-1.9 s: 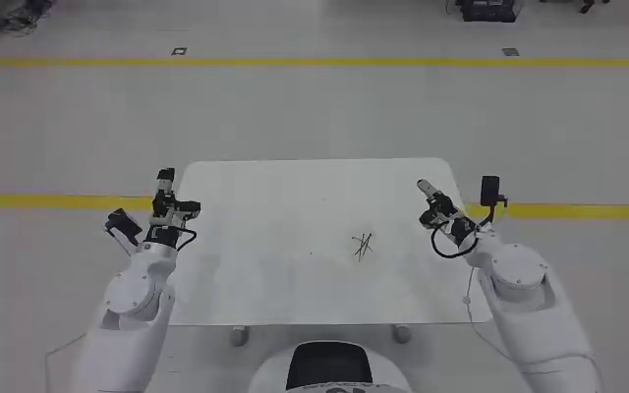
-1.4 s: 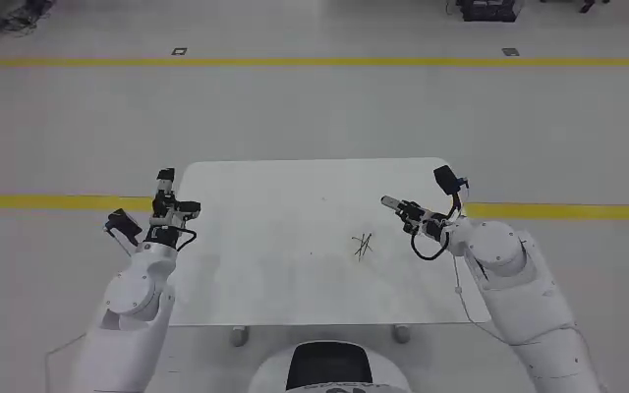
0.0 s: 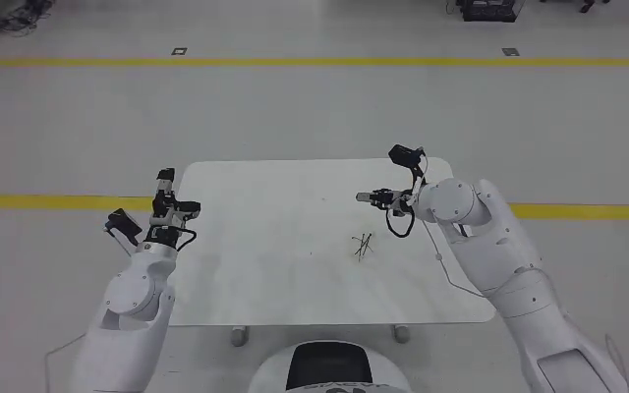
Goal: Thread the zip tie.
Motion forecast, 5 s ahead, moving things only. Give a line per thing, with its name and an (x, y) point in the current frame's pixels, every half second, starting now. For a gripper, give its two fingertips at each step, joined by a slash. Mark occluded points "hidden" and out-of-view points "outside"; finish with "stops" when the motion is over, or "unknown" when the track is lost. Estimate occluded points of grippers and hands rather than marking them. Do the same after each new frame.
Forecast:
robot's right gripper: (356, 196)/(397, 206) (342, 208)/(387, 210) (335, 208)/(380, 212) (337, 214)/(384, 212) (335, 221)/(384, 217) (333, 222)/(381, 219) (335, 227)/(383, 222) (336, 230)/(385, 231) stops

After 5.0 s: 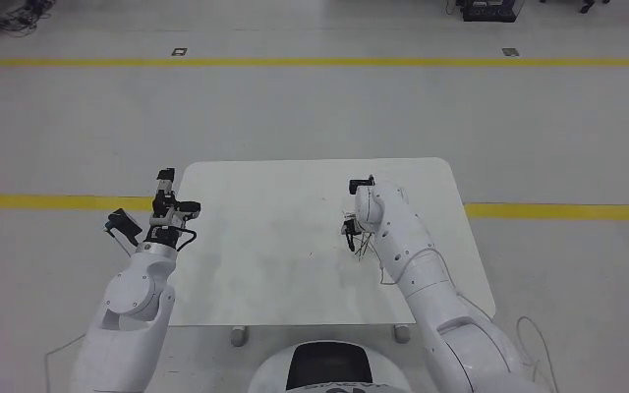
robot's right gripper: (340, 231)/(388, 232) (338, 234)/(386, 237) (341, 238)/(386, 240) (351, 241)/(374, 242) (352, 243)/(371, 244) (354, 243)/(371, 245) (353, 240)/(369, 242) (351, 243)/(368, 245) (351, 243)/(367, 245) stops

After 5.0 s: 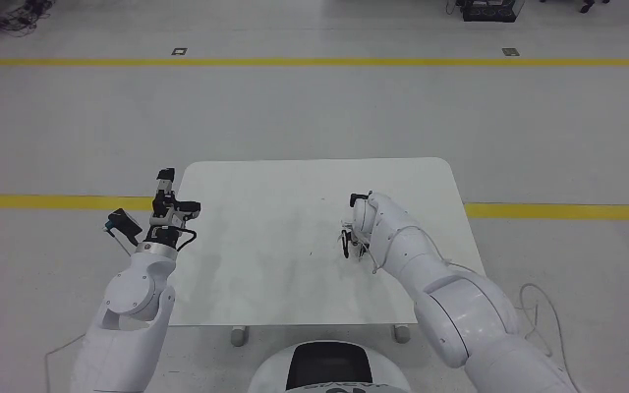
black zip tie: (363, 245) (362, 245) (362, 245) (362, 245) (361, 244) (360, 242) (357, 233) (357, 226) (360, 222) (358, 225) (355, 229)
robot's right gripper: (355, 243)/(363, 244) (357, 245)/(361, 246) (360, 246)/(360, 246) (356, 246)/(364, 247) (357, 248)/(364, 248) (361, 244)/(362, 244) (357, 234)/(358, 234) (354, 222)/(354, 222) (361, 223)/(361, 223) (358, 226)/(358, 226) (353, 231)/(354, 231)

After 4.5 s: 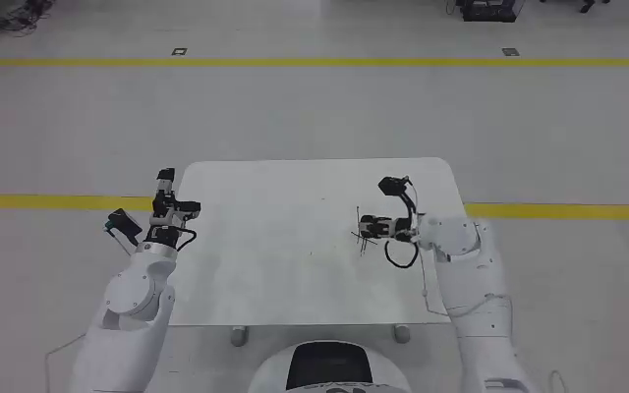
black zip tie: (358, 225) (355, 229) (354, 233) (356, 218) (352, 221) (352, 221) (352, 218) (351, 214) stops
robot's left gripper: (191, 204)/(168, 170) (191, 204)/(168, 170) (191, 204)/(168, 170) (191, 204)/(168, 170) (191, 204)/(168, 170) (191, 204)/(168, 170) (191, 204)/(168, 170) (191, 204)/(168, 170) (225, 224)/(222, 191) (249, 237)/(252, 207) (267, 249)/(276, 223)
robot's right gripper: (358, 226)/(358, 226) (353, 231)/(354, 231) (354, 234)/(354, 234) (355, 219)/(355, 219) (352, 222)/(352, 222) (352, 222)/(352, 222) (352, 219)/(352, 219) (349, 214)/(349, 214) stops

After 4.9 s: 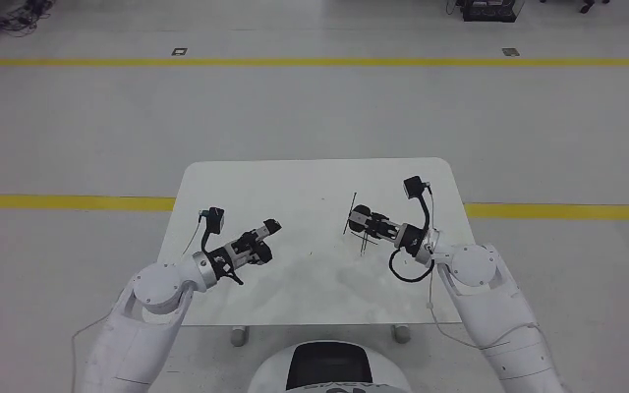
black zip tie: (349, 213) (341, 208) (335, 202) (332, 199) (326, 198) (318, 202) (320, 199) stops
robot's left gripper: (267, 249)/(276, 224) (286, 251)/(292, 222) (295, 245)/(296, 214) (307, 234)/(300, 204) (309, 231)/(305, 202) (310, 226)/(305, 197) (312, 226)/(306, 197) (317, 218)/(316, 202) (318, 216)/(318, 205) (318, 212)/(318, 211) (320, 213)/(320, 211)
robot's right gripper: (349, 214)/(349, 214) (342, 215)/(342, 216) (335, 204)/(335, 204) (330, 200)/(330, 200) (326, 200)/(326, 200) (319, 203)/(319, 203) (321, 200)/(321, 201) stops

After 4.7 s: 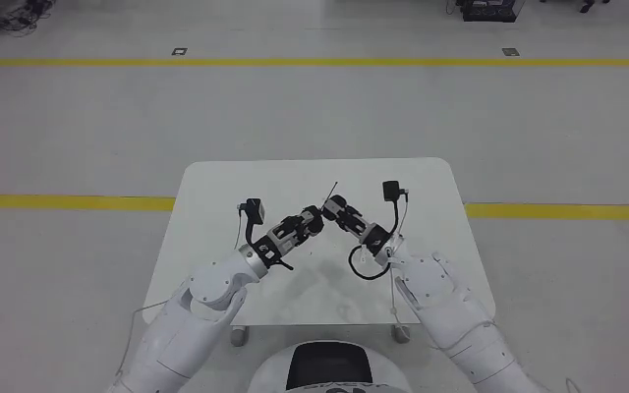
black zip tie: (325, 199) (323, 201) (322, 202) (316, 205) (309, 211) (301, 225) (298, 240) (309, 266) (320, 276) (325, 275) (326, 278)
robot's left gripper: (319, 214)/(319, 210) (320, 214)/(320, 211) (320, 214)/(320, 212) (316, 212)/(316, 211) (305, 224)/(305, 224) (297, 228)/(298, 228) (293, 253)/(293, 253) (304, 283)/(304, 283) (310, 279)/(311, 279) (316, 281)/(317, 281) (315, 287)/(316, 287)
robot's right gripper: (325, 201)/(325, 201) (324, 202)/(325, 202) (321, 205)/(321, 205) (321, 204)/(324, 206) (332, 222)/(342, 228) (336, 224)/(341, 234) (351, 247)/(346, 259) (353, 254)/(347, 268) (351, 263)/(346, 277) (353, 265)/(344, 281) (350, 271)/(346, 280)

